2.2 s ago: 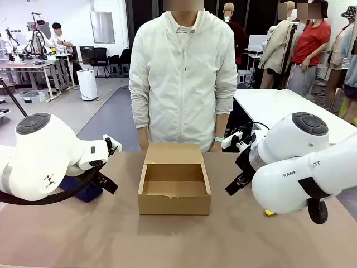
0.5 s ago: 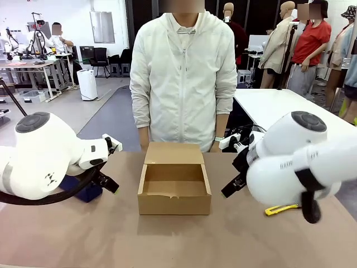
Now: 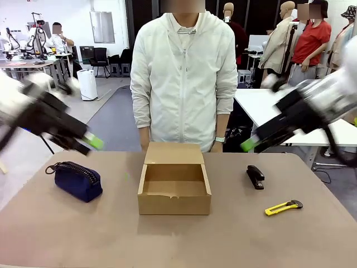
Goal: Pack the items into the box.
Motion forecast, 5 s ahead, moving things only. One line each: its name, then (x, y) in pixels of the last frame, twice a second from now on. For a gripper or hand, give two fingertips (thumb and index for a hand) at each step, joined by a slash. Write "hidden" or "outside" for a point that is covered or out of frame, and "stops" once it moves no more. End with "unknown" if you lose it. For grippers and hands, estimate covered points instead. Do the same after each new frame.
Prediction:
hand on the right: (210, 158)/(213, 164) (229, 151)/(233, 159) (248, 145)/(254, 153) (258, 161)/(273, 175) (252, 169)/(271, 183) (245, 162)/(262, 176) (233, 151)/(246, 164) (225, 152)/(232, 162) (221, 158)/(223, 165) (216, 159)/(218, 166) (210, 159)/(212, 165)
robot's left gripper: (92, 140)/(84, 149) outside outside outside stops
robot's right gripper: (263, 148)/(252, 143) outside outside outside outside (346, 163)/(331, 156) (323, 179)/(301, 191) (325, 185)/(305, 195) (315, 197)/(293, 203) (308, 200)/(285, 204) (308, 200)/(286, 204)

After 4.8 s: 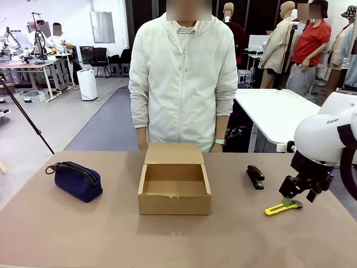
yellow utility knife: (284, 208) (284, 208) (284, 208) (284, 208) (284, 208) (284, 208) (284, 208) (282, 206) (291, 194) (301, 182) (305, 172)
robot's right gripper: (309, 201)/(286, 204) (298, 195)/(287, 207) (291, 192)/(303, 211) (288, 196)/(307, 214) (281, 198)/(299, 216) (273, 198)/(289, 215) (274, 199)/(287, 214) (277, 203)/(282, 209) (277, 204)/(282, 209) (286, 192)/(291, 197) (302, 172)/(307, 177)

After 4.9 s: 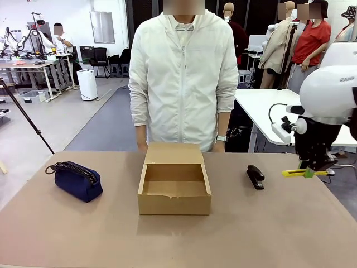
yellow utility knife: (308, 173) (293, 169) (250, 163) (191, 161) (176, 171) (176, 174) (177, 183) (178, 194) stops
robot's right gripper: (302, 171)/(307, 176) (298, 176)/(303, 181) (245, 158)/(248, 163) (185, 159)/(186, 165) (175, 169)/(175, 174) (175, 173)/(175, 179) (175, 169)/(176, 179) (176, 164)/(176, 182) (187, 150)/(186, 169) (258, 141)/(258, 143) (345, 143)/outside

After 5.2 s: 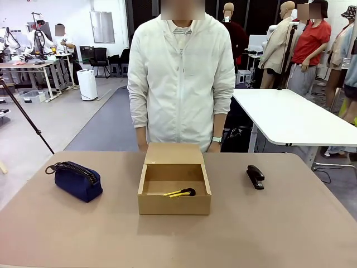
hand on the left: (147, 156)/(144, 161) (146, 156)/(143, 161) (144, 156)/(141, 161) (142, 156)/(139, 161) (141, 156)/(137, 162) (139, 156)/(136, 162) (143, 156)/(140, 162) (146, 156)/(143, 161) stops
hand on the right: (207, 158)/(209, 164) (205, 154)/(210, 160) (215, 151)/(224, 158) (224, 148)/(238, 157) (230, 147)/(247, 157) (231, 147)/(248, 157) (225, 148)/(239, 157) (215, 151)/(223, 158) (210, 155)/(214, 162) (210, 157)/(212, 164) (209, 157)/(211, 163)
robot's right gripper: (347, 159)/outside (348, 157)/outside (349, 157)/outside (349, 157)/outside (340, 156)/(344, 140) (267, 148)/(246, 149) (294, 162)/(271, 170) (286, 164)/(264, 172) (267, 159)/(248, 164) (264, 158)/(245, 160) (268, 169)/(248, 172)

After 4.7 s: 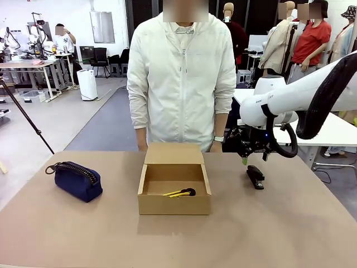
black stapler: (255, 177) (255, 177) (256, 177) (259, 176) (276, 173) (293, 170) (306, 168) (290, 163) (230, 161) (173, 169) (173, 176)
robot's right gripper: (265, 160)/(245, 163) (270, 174)/(250, 176) (268, 176)/(252, 179) (262, 179)/(255, 179) (262, 177)/(255, 178) (288, 147)/(280, 148) (317, 174)/(308, 175) (312, 167)/(303, 169) (233, 161)/(227, 165) (175, 167)/(174, 172) (179, 165)/(179, 171)

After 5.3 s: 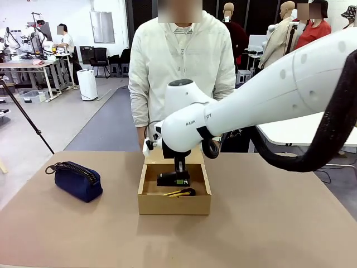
black stapler: (173, 179) (176, 185) (176, 200) stops
hand on the left: (148, 156)/(146, 161) (148, 156)/(146, 161) (148, 156)/(146, 161) (147, 155)/(144, 161) (147, 155)/(144, 161) (147, 155)/(145, 161) (147, 149)/(145, 155) (142, 123)/(144, 127) (108, 145)/(85, 155) (110, 147)/(87, 159) (107, 145)/(84, 156)
robot's right gripper: (180, 176)/(180, 182) (182, 183)/(182, 188) (183, 177)/(183, 189) (183, 162)/(182, 178) (236, 138)/(226, 148) (321, 153)/(314, 140) (332, 157)/(336, 130) stops

